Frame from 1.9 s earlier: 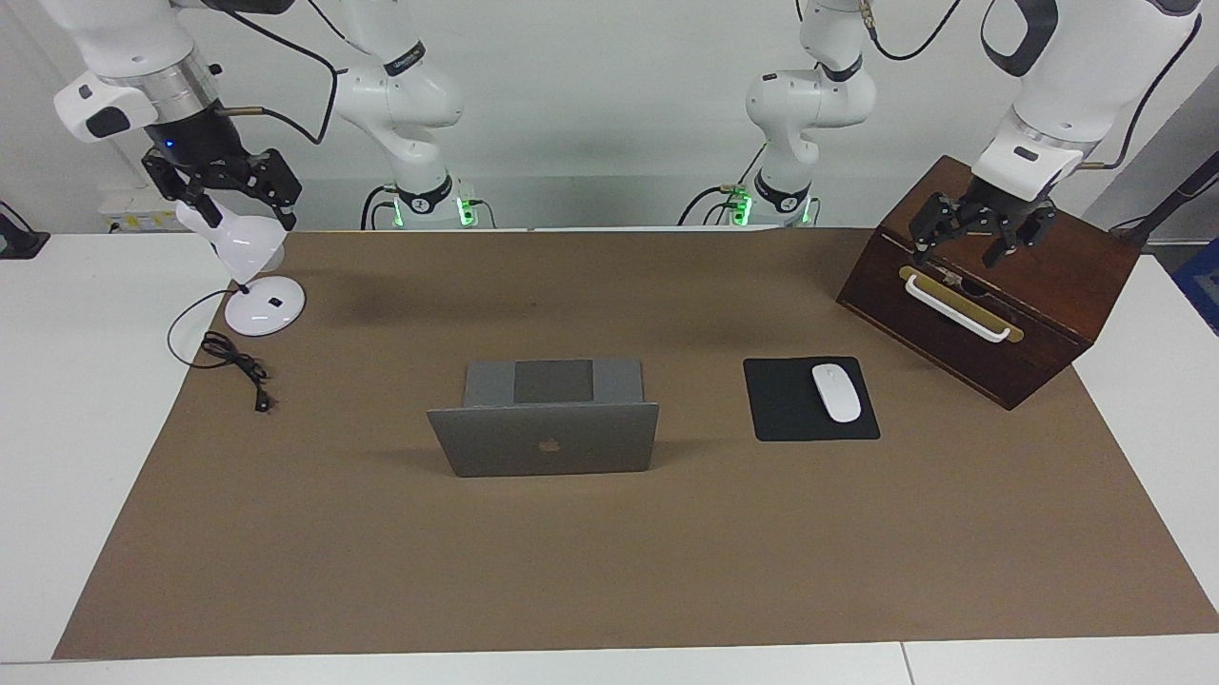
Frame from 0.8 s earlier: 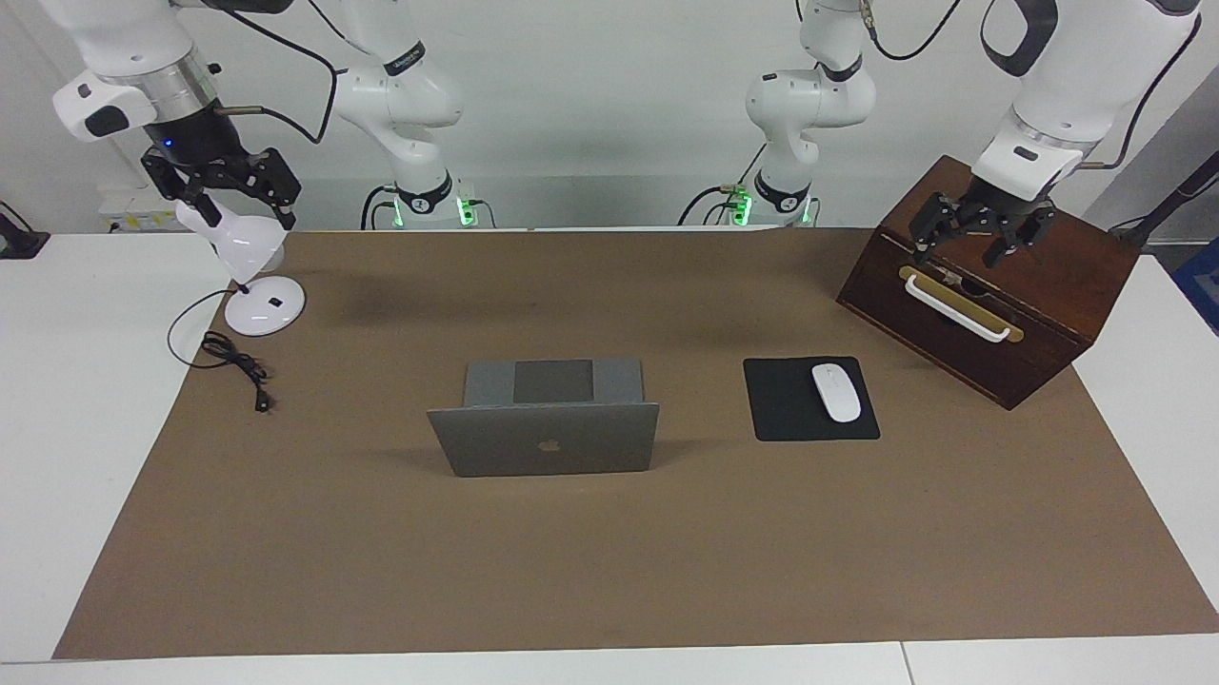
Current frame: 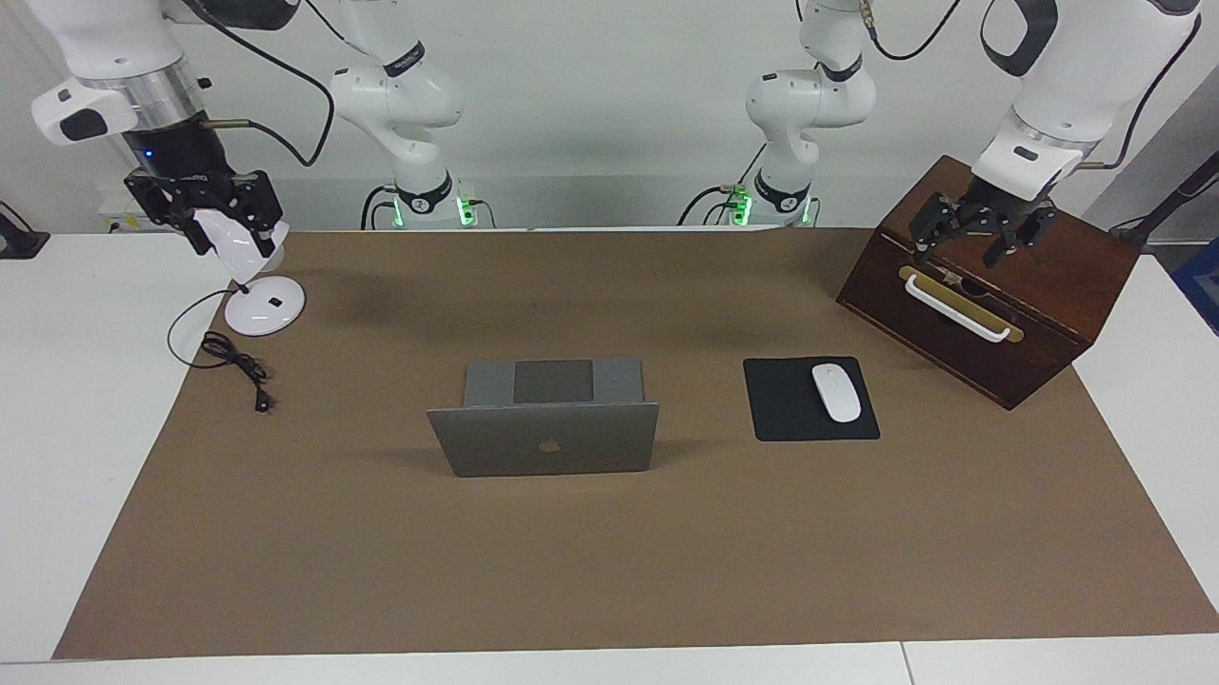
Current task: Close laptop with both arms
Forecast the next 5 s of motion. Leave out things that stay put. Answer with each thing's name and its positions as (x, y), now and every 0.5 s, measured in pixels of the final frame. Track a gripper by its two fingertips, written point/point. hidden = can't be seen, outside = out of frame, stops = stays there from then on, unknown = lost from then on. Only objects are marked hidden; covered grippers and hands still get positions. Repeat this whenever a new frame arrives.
robot's left gripper: (923, 259)/(987, 261) (926, 262)/(982, 264) (966, 284)/(967, 285) (949, 302)/(950, 302) (881, 315)/(881, 315) (798, 325)/(799, 325) (728, 327)/(729, 327) (673, 349)/(674, 349) (656, 359)/(657, 359) (639, 374)/(640, 374) (626, 381)/(627, 382)
robot's right gripper: (204, 249)/(267, 252) (223, 300)/(238, 301) (253, 389)/(254, 389) (381, 468)/(381, 468) (483, 461)/(484, 461) (508, 462)/(508, 462) (512, 462)/(513, 462) (517, 461)/(518, 461) (517, 458)/(518, 458) (530, 440)/(530, 440) (524, 417)/(525, 417)

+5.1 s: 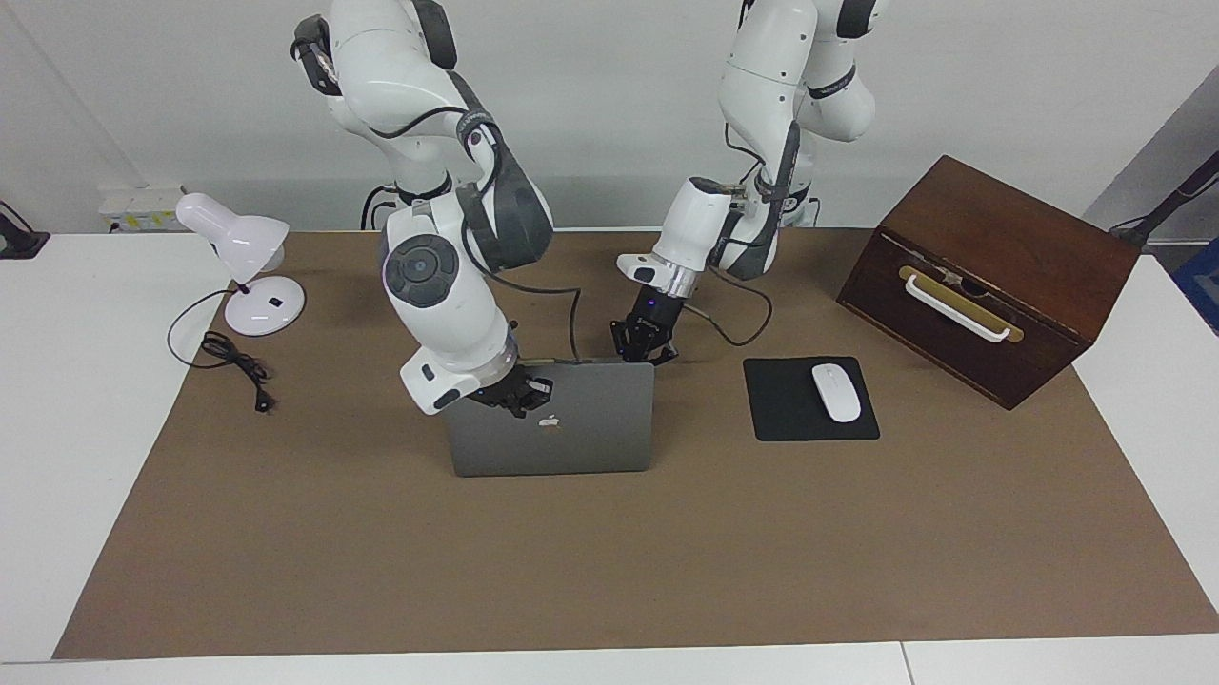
robot's left gripper: (625, 383)/(626, 384) (627, 383)/(627, 383) (628, 379)/(628, 379) (632, 374)/(632, 375) (632, 373)/(633, 373) (632, 373)/(633, 373) (632, 373)/(633, 373) (632, 373)/(633, 373) (636, 371)/(636, 371) (672, 355)/(672, 355) (702, 334)/(703, 334)
robot's right gripper: (520, 413)/(521, 413) (520, 405)/(520, 405) (518, 410)/(518, 410) (520, 414)/(520, 414) (520, 418)/(520, 418) (520, 418)/(520, 419) (513, 422)/(513, 422) (435, 443)/(440, 444) (298, 402)/(345, 402) (240, 291)/(316, 292) (193, 199)/(272, 204)

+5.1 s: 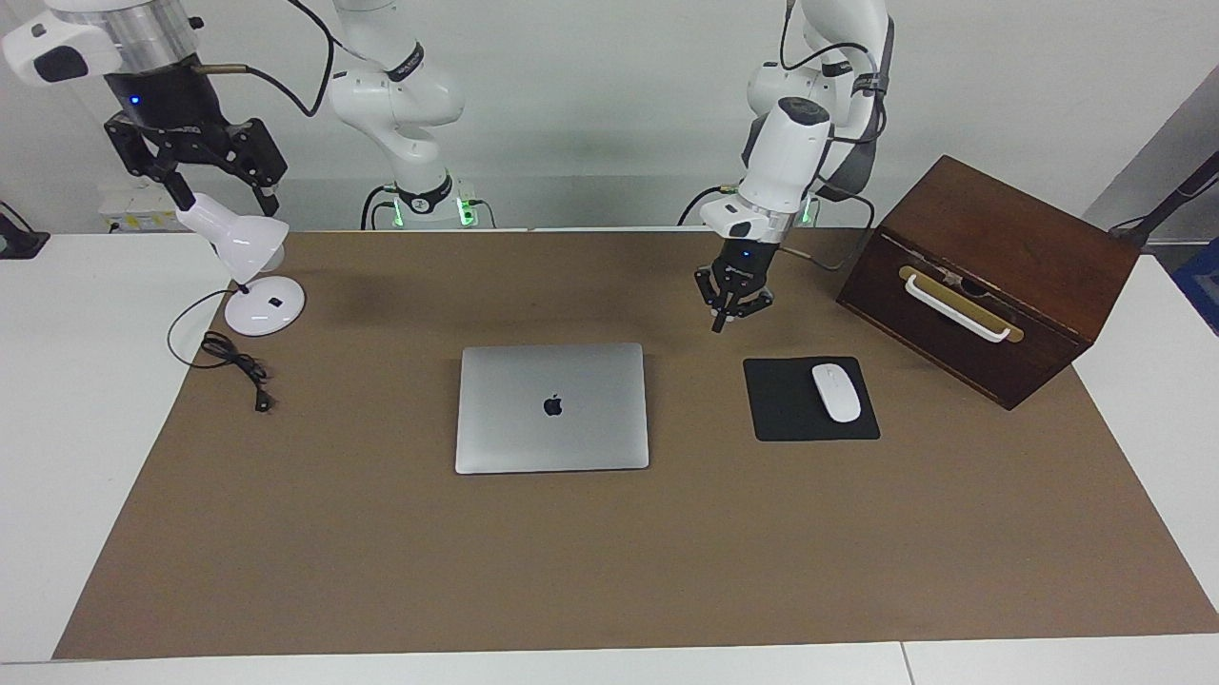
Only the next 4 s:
robot's left gripper: (715, 330)/(716, 330) (767, 304)/(783, 308) (812, 289)/(871, 299) (866, 280)/(929, 285) (909, 272)/(973, 274) (909, 282)/(972, 283) stops
robot's right gripper: (191, 205)/(269, 210) (205, 240)/(279, 246) (208, 239)/(283, 243) (222, 246)/(294, 249) (216, 241)/(286, 245) (225, 234)/(294, 238) (232, 235)/(302, 238) (234, 239)/(305, 241) (243, 248)/(311, 251)

